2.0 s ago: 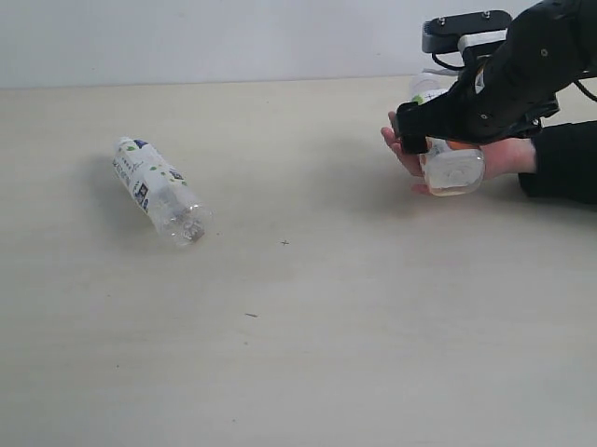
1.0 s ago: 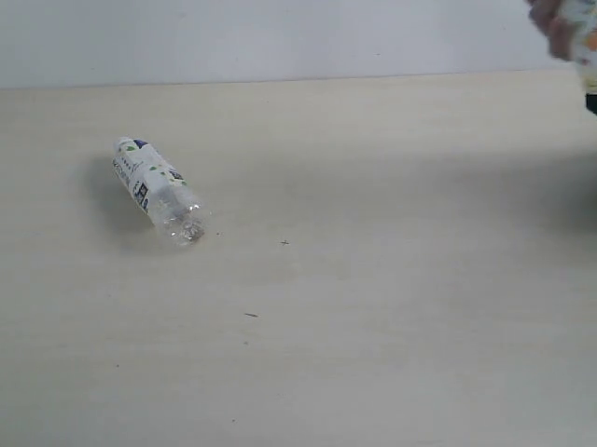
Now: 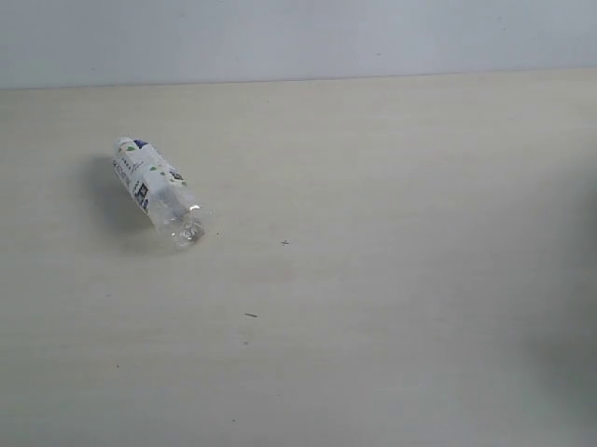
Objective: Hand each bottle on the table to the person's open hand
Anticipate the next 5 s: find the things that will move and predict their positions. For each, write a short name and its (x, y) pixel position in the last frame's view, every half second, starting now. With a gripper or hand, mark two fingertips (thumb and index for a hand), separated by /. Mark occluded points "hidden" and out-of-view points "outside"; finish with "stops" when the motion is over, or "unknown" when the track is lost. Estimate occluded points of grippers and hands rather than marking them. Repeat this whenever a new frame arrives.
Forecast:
robot's left gripper: outside outside outside outside outside outside outside outside outside outside (103, 121)/(104, 121)

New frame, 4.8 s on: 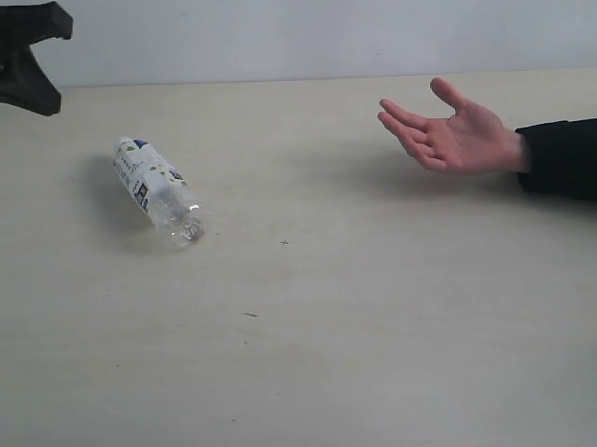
robot's left gripper: (59, 108)/(60, 108) (149, 125)/(150, 124) (150, 126)/(150, 126) (153, 66)/(154, 65) (191, 87)/(192, 86) (181, 174)/(182, 174) (157, 161)/(157, 160) (137, 189)/(202, 132) (122, 201)/(185, 142) (125, 212)/(183, 154) (139, 226)/(191, 169)

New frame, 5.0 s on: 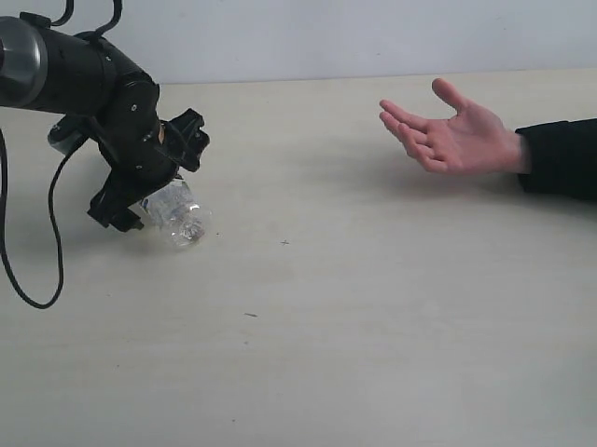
clear water bottle with white and blue label: (159, 191) (201, 160) (402, 149) (405, 146) (413, 138) (511, 114) (522, 109) (507, 111) (497, 121) (485, 140) (491, 143)
person's hand: (436, 81)/(382, 102) (436, 81)/(382, 102) (436, 82)/(382, 102) (436, 83)/(382, 104) (436, 85)/(382, 105) (436, 88)/(382, 109) (437, 92)/(384, 115) (438, 96)/(387, 122) (439, 101)/(388, 130) stops
robot's left gripper: (139, 226)/(191, 169) (187, 191)/(229, 154) (373, 178)/(433, 144) (376, 175)/(437, 140) (379, 173)/(439, 137) (492, 141)/(562, 99) (488, 136)/(559, 100) (476, 121)/(541, 80) (461, 156)/(519, 121) (451, 176)/(503, 143) (457, 175)/(510, 143)

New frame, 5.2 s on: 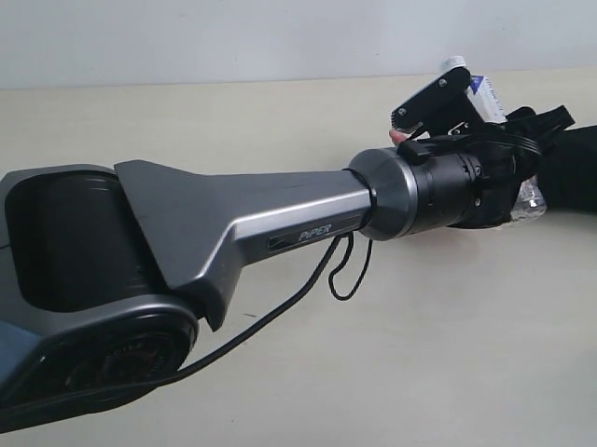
clear water bottle with white and blue label: (495, 143) (489, 144) (481, 144) (489, 115) hidden hidden hidden hidden hidden hidden hidden
person's hand: (443, 102)/(391, 132) (445, 99)/(394, 127) (446, 90)/(392, 115) (463, 62)/(405, 84) outside outside outside outside outside outside outside
robot's left gripper: (463, 170)/(522, 135) (459, 170)/(531, 131) (459, 163)/(533, 126) (463, 64)/(546, 35) outside outside outside outside outside outside outside

